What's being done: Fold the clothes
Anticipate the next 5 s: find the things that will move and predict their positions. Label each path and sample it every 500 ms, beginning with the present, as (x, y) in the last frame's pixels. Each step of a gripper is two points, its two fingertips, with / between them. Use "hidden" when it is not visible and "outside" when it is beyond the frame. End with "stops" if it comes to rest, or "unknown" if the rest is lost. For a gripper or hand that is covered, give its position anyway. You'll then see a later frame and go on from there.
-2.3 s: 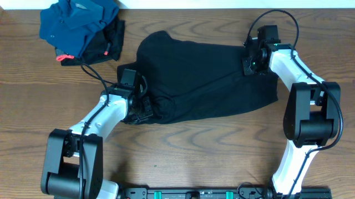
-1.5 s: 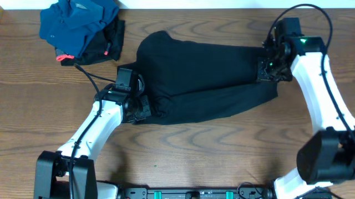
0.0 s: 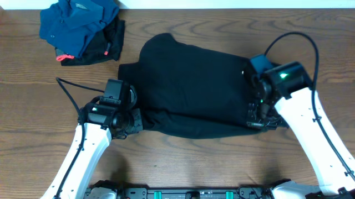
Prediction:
robot's left gripper: (137, 126)/(138, 126) (139, 130)/(139, 130) (138, 104)/(140, 104) (131, 113)/(147, 111) (135, 118)/(153, 113) (137, 121)/(153, 111) (139, 122)/(152, 113) (142, 119)/(148, 115) (144, 117)/(145, 117) (141, 111)/(141, 111) (139, 96)/(140, 96)
robot's right gripper: (264, 127)/(264, 127) (260, 130)/(260, 130) (258, 113)/(258, 113) (274, 114)/(274, 114) (274, 113)/(274, 113) (274, 113)/(274, 113) (274, 113)/(274, 113) (274, 113)/(274, 113) (274, 113)/(274, 113) (274, 116)/(274, 116) (278, 115)/(278, 115)

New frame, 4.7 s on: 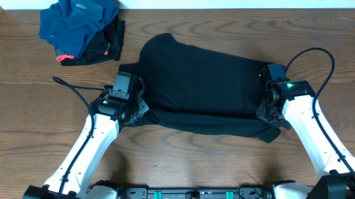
robot's left gripper: (138, 108)/(138, 108) (142, 94)/(142, 94) (141, 85)/(142, 85) (137, 84)/(144, 81) (121, 86)/(146, 81) (139, 94)/(162, 97) (156, 107)/(165, 109) (147, 108)/(156, 109) (141, 114)/(150, 115) (137, 129)/(145, 127) (137, 130)/(145, 128)
robot's right gripper: (276, 119)/(276, 119) (277, 113)/(277, 113) (276, 118)/(276, 118) (280, 115)/(281, 116) (279, 110)/(306, 123) (247, 105)/(256, 107) (238, 124)/(239, 124) (243, 129)/(244, 129) (257, 129)/(258, 129) (266, 128)/(268, 129) (283, 123)/(285, 125)

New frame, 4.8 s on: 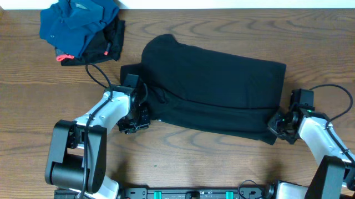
black T-shirt: (203, 90) (203, 90) (203, 90) (202, 89) (199, 92) (195, 95) (192, 98) stops
robot's left gripper: (136, 131)/(144, 129) (136, 109)/(149, 108) (142, 92)/(151, 92) (138, 97)/(147, 97) (128, 107)/(137, 105) (128, 122)/(136, 119) (135, 128)/(143, 124) (133, 94)/(153, 90) (121, 53)/(147, 53) (122, 37)/(146, 38) (131, 51)/(151, 53)
robot's right gripper: (275, 129)/(277, 130) (295, 113)/(296, 115) (258, 98)/(258, 98) (244, 116)/(245, 116) (249, 127)/(251, 128) (265, 124)/(267, 126) (278, 118)/(280, 119) (263, 92)/(282, 103) (274, 54)/(299, 62) (267, 43)/(290, 48) (258, 56)/(281, 57)

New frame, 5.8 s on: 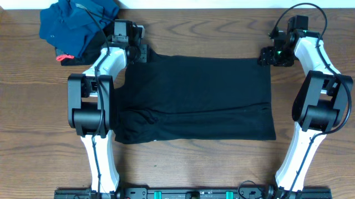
black T-shirt: (192, 98) (192, 98) (192, 97) (192, 99) (192, 102) (192, 106) (192, 110) (191, 113) stops
robot's left gripper: (138, 52)/(148, 53) (142, 53)/(145, 53) (143, 53)/(144, 54) (141, 56)/(142, 56) (139, 64)/(140, 64) (137, 73)/(138, 73) (135, 88)/(136, 88) (129, 97)/(132, 97) (123, 102)/(133, 102) (121, 97)/(137, 97) (120, 81)/(140, 83)
robot's right gripper: (260, 62)/(274, 62) (266, 62)/(266, 62) (267, 59)/(267, 59) (268, 61)/(268, 61) (267, 70)/(267, 70) (272, 74)/(272, 74) (274, 86)/(274, 86) (270, 90)/(270, 90) (271, 90)/(274, 90) (266, 81)/(285, 83) (254, 79)/(272, 79)

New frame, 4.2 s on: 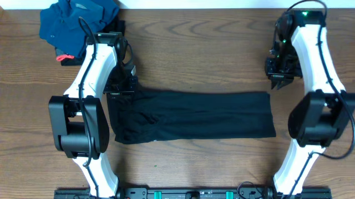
robot's left gripper: (126, 102)/(131, 102) (119, 85)/(140, 86) (122, 84)/(140, 85) (129, 92)/(142, 93) (138, 96)/(139, 96) (136, 97)/(137, 97) (128, 109)/(141, 109) (122, 94)/(136, 93) (78, 85)/(99, 77) (59, 96)/(84, 84) (59, 96)/(84, 84)
robot's right gripper: (274, 87)/(278, 87) (259, 78)/(278, 79) (253, 79)/(272, 79) (253, 79)/(272, 79) (254, 79)/(272, 79) (254, 79)/(271, 79) (253, 79)/(270, 79) (200, 64)/(215, 61) (148, 85)/(161, 80) (141, 95)/(151, 91) (135, 105)/(137, 104)

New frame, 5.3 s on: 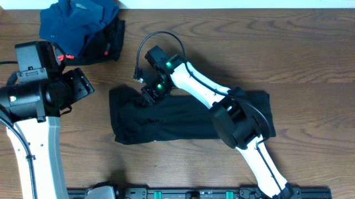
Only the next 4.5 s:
robot's left gripper: (59, 96)/(84, 84) (59, 96)/(84, 84) (59, 97)/(84, 84) (59, 97)/(84, 84) (59, 97)/(84, 84) (59, 97)/(84, 84) (59, 96)/(84, 84) (59, 96)/(84, 84) (60, 96)/(85, 83) (101, 88)/(125, 84)
robot's right gripper: (142, 105)/(143, 105) (145, 101)/(145, 101) (134, 98)/(148, 88) (141, 101)/(148, 96) (145, 100)/(145, 100) (141, 91)/(141, 91) (150, 104)/(150, 104) (134, 122)/(140, 119) (134, 122)/(145, 115) (183, 89)/(195, 86)

